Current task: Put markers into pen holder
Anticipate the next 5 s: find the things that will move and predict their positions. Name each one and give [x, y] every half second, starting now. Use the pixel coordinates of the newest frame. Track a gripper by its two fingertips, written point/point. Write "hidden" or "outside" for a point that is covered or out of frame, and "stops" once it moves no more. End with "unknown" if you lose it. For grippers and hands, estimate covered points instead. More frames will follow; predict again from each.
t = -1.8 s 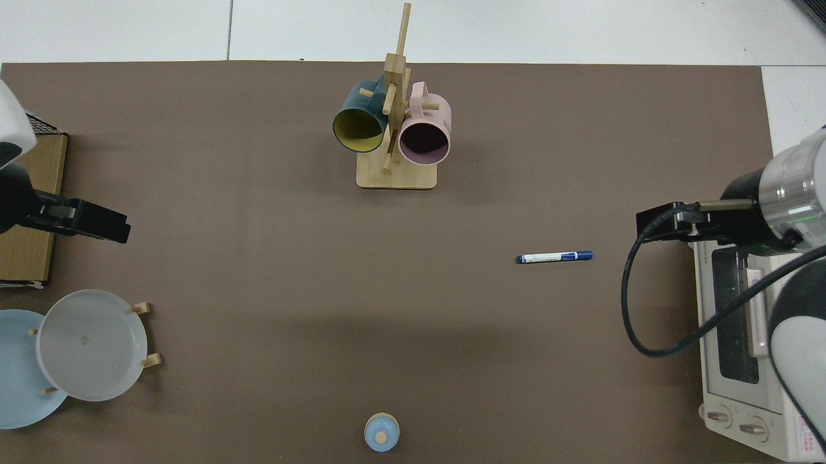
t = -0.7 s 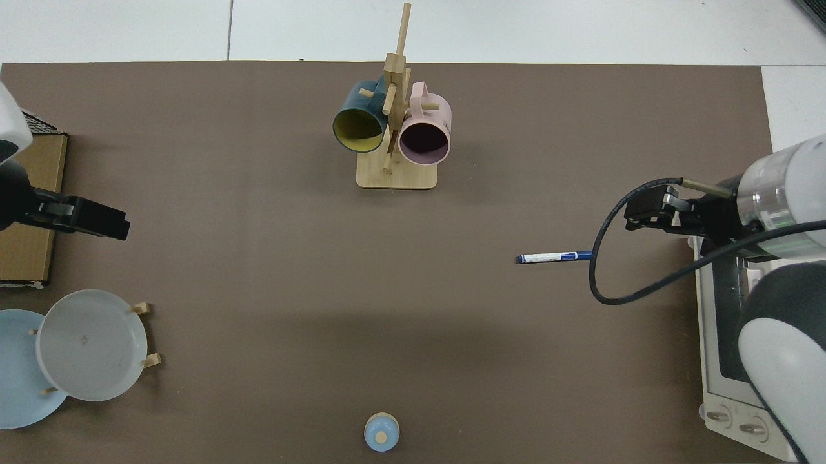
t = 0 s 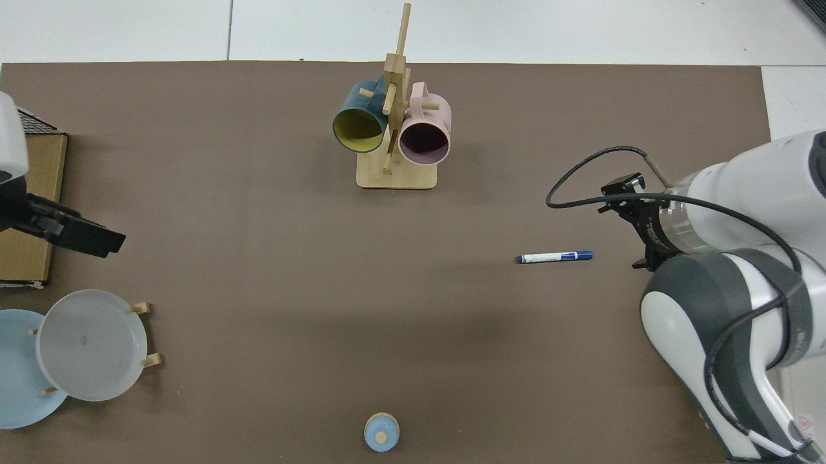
white marker with blue cap: [555, 258] [555, 258] [555, 258] [555, 258] [555, 258] [554, 255] [552, 247] [556, 245] [575, 245] [593, 263] [489, 301]
robot's left gripper: [115, 242]/[50, 213] [114, 249]/[51, 217] [113, 260]/[50, 226] [115, 270]/[53, 236] [131, 273]/[69, 236] [130, 273]/[69, 236] [131, 274]/[70, 237] [134, 275]/[73, 238] [137, 275]/[75, 238] [140, 276]/[78, 238] [206, 281]/[157, 232]
robot's right gripper: [640, 261]/[607, 211] [609, 272]/[590, 224] [583, 268]/[571, 221] [569, 267]/[561, 224] [567, 266]/[559, 227] [566, 264]/[559, 229] [561, 252]/[559, 242] [561, 248]/[560, 241] [582, 245]/[580, 236] [608, 263]/[604, 252] [507, 304]/[502, 292]

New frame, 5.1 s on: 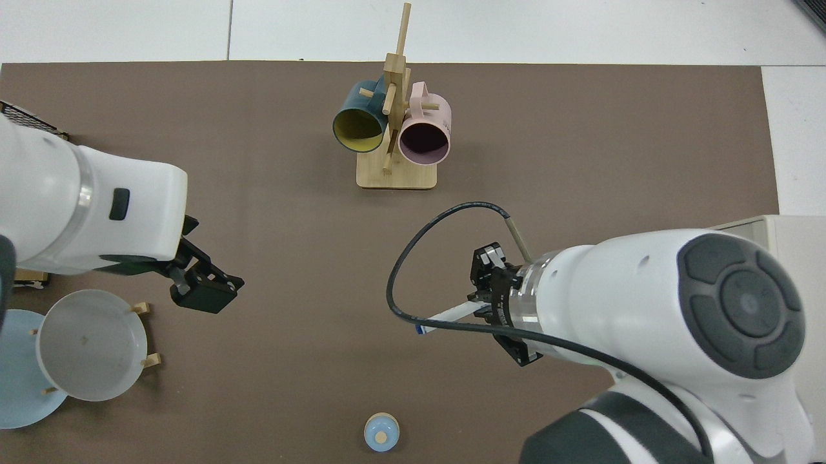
white marker with blue cap: [460, 312] [406, 314] [383, 293] hidden hidden hidden hidden [368, 290] [365, 283] [339, 257] [273, 237]
robot's left gripper: [231, 283]/[188, 230] [312, 302]/[285, 244] [330, 308]/[304, 251] [360, 305]/[344, 268] [373, 308]/[357, 272] [372, 303]/[363, 283] [367, 297]/[362, 286] [367, 297]/[362, 286] [361, 293]/[356, 282] [329, 274]/[324, 263] [252, 252]/[245, 242]
robot's right gripper: [485, 308]/[481, 296] [433, 310]/[429, 299] [407, 292]/[404, 280] [393, 293]/[390, 281] [385, 293]/[382, 281] [385, 292]/[382, 280] [384, 293]/[381, 281] [385, 292]/[382, 277] [400, 308]/[385, 242] [470, 295]/[437, 236] [560, 270]/[509, 229]

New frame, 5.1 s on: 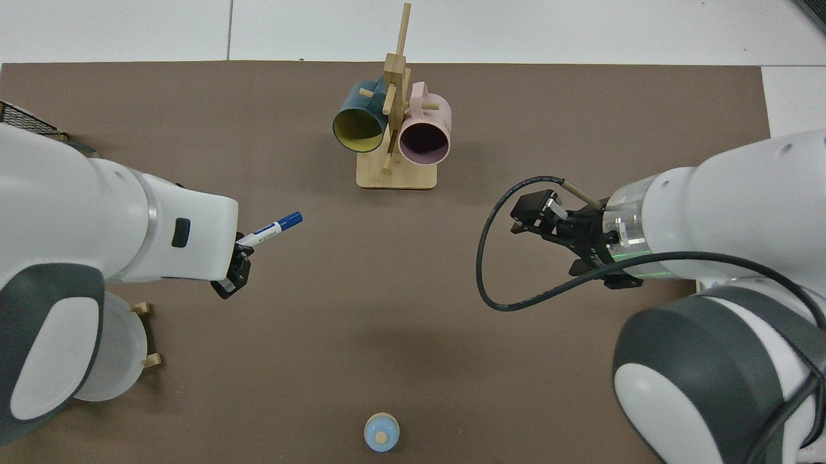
white marker with blue cap: [263, 235] [172, 225] [78, 214] [26, 215] hidden hidden hidden hidden hidden hidden hidden
robot's left gripper: [245, 252]/[238, 241] [153, 246]/[143, 235] [38, 233]/[29, 221] outside outside outside outside stops
robot's right gripper: [574, 266]/[521, 228] [629, 251]/[565, 236] [662, 241]/[592, 246] [711, 248]/[639, 253] [721, 258]/[648, 261] [708, 259]/[637, 262] stops

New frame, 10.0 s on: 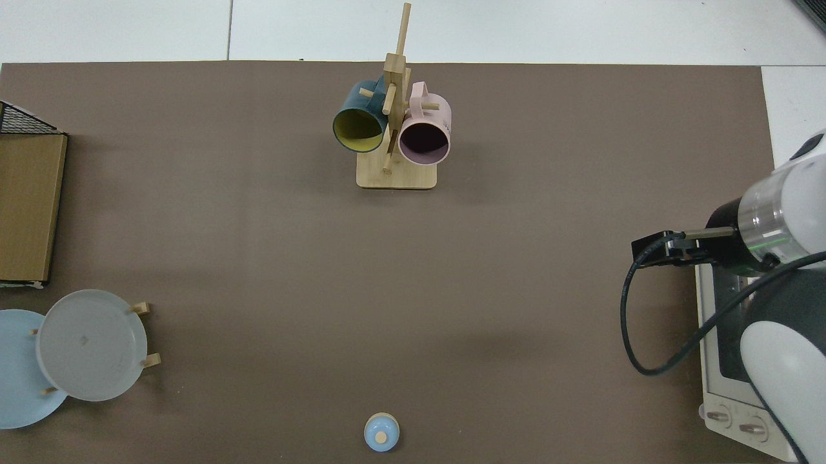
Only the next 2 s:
robot's left gripper: outside outside [135, 242]/[66, 212] [138, 241]/[65, 225] [88, 240]/[15, 232]

